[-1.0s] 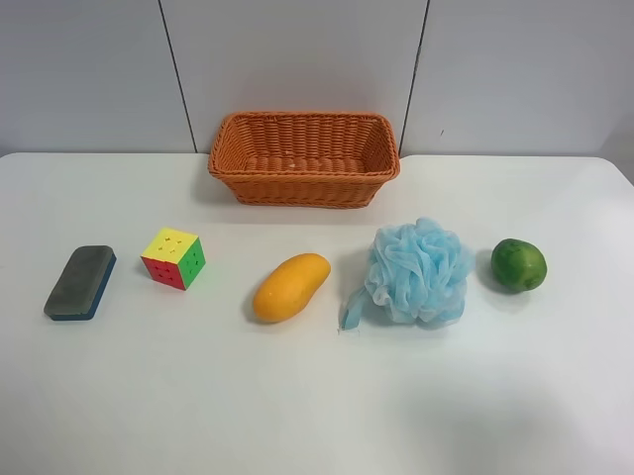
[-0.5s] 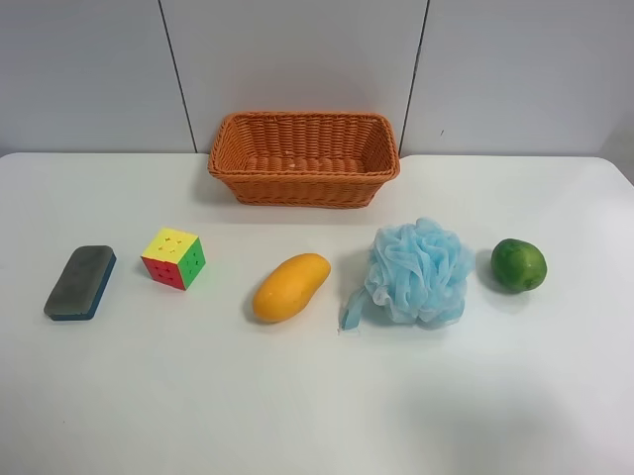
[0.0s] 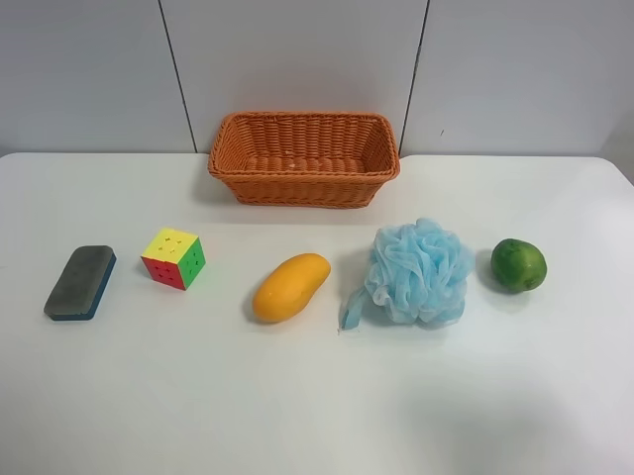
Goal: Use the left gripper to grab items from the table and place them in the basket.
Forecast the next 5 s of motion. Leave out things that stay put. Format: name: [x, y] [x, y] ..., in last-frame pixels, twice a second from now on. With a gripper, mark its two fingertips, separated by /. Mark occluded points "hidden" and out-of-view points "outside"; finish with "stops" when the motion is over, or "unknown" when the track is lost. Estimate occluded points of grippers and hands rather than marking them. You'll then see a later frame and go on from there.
Rubik's cube: [173, 258] [173, 258] [173, 258] [173, 258] [173, 258] [173, 258] [173, 258] [168, 247] [156, 212] [179, 148] [230, 116]
black robot gripper: outside outside [0, 180]/[50, 197] [93, 217]/[172, 235] [120, 232]/[193, 250] [144, 245]/[209, 265] [148, 257]/[200, 273] [148, 249]/[189, 263] [134, 212]/[180, 228] [156, 147]/[205, 162] [207, 116]/[254, 128]

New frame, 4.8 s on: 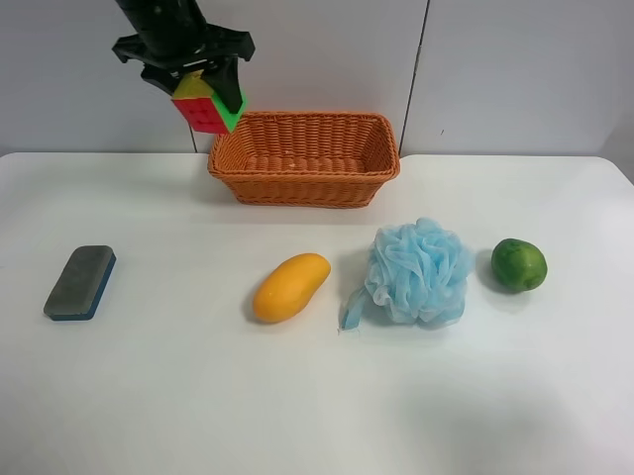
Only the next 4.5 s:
Rubik's cube: [209, 101] [253, 132] [288, 158] stops
black robot gripper: [184, 100]/[235, 113] [233, 133]/[274, 144] [267, 156]/[306, 164] [246, 137]/[302, 141] [190, 85]/[257, 95] outside outside outside outside outside

